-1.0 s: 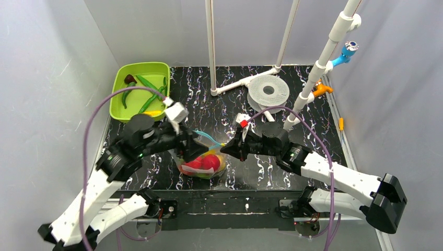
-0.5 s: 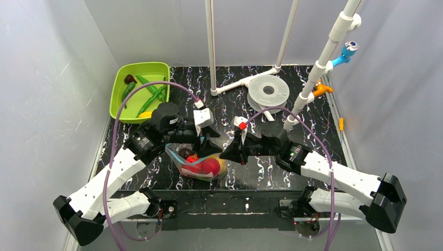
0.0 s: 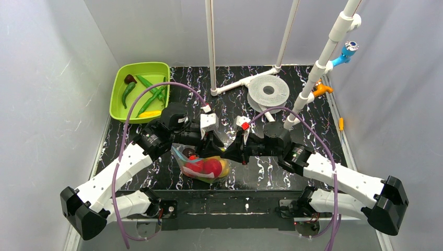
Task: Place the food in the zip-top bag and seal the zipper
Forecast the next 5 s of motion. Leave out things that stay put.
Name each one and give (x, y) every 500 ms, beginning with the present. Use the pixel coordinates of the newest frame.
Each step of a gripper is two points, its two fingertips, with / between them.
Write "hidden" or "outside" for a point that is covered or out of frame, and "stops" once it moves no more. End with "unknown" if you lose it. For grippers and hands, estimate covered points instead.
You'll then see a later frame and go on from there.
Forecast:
clear zip-top bag with toy food: (201, 163) (202, 163) (203, 164) (213, 163) (222, 159) (219, 154) (216, 142) (217, 137) stops
robot's left gripper: (226, 147)/(225, 153) (226, 150)/(226, 150) (219, 149)/(219, 149) (203, 152)/(203, 152) (192, 156)/(192, 156) (184, 145)/(193, 163) (168, 137)/(185, 154) (163, 136)/(181, 153) (158, 132)/(178, 147) (144, 124)/(167, 138) (134, 122)/(159, 134)
robot's right gripper: (220, 155)/(220, 155) (221, 155)/(221, 155) (226, 152)/(226, 152) (241, 144)/(241, 144) (252, 139)/(252, 139) (249, 136)/(249, 136) (241, 122)/(241, 122) (239, 128)/(248, 125) (239, 121)/(259, 114) (266, 123)/(287, 115) (282, 123)/(305, 118)

